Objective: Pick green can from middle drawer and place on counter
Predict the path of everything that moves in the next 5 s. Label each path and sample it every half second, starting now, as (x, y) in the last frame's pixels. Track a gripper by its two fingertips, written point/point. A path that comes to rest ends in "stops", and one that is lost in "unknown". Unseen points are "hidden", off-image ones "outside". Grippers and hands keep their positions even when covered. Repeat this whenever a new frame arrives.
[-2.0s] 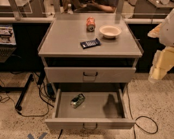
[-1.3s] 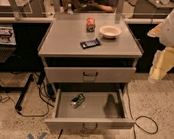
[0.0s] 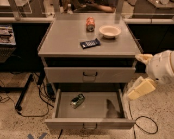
robot gripper: (125, 99)/(136, 56) (120, 100)/(134, 64) (118, 101)/(134, 68) (108, 108)/(123, 80) (97, 111)/(113, 86) (93, 108)/(108, 85) (90, 103)/(104, 83) (86, 105)/(101, 87) (82, 106)/(97, 91) (78, 106)/(93, 91) (70, 103)/(86, 88)

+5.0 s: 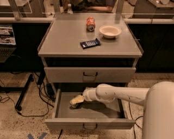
robot gripper: (70, 103)/(86, 88) (71, 103)/(87, 89) (70, 105)/(87, 91) (70, 107)/(86, 93) (70, 108)/(86, 94) (69, 108)/(85, 95) (67, 107)/(84, 95) (67, 107)/(83, 95) (68, 107)/(82, 96) (69, 106)/(81, 97) (69, 106)/(81, 97)

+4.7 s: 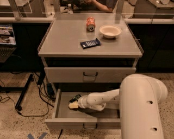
green can: (76, 101) (76, 101) (78, 100) (83, 98) (92, 94) (98, 90) (99, 86) (101, 80) (106, 71) (110, 64) (117, 56)
robot gripper: (69, 106)/(81, 97) (69, 106)/(81, 97) (71, 106)/(83, 96) (77, 105)/(89, 93) (85, 102)/(99, 88) (91, 99)/(105, 83) (91, 95)/(107, 78) (93, 90)/(110, 71) (96, 82)/(115, 62) (99, 75)/(119, 55) (105, 66)/(128, 47)

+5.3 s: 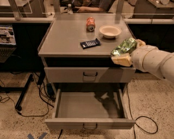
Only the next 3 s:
green can: (124, 48) (130, 39) (131, 32) (129, 30) stops
robot gripper: (111, 58)/(136, 40) (118, 48)/(142, 33) (119, 40)/(142, 28) (117, 38)/(139, 26) stops

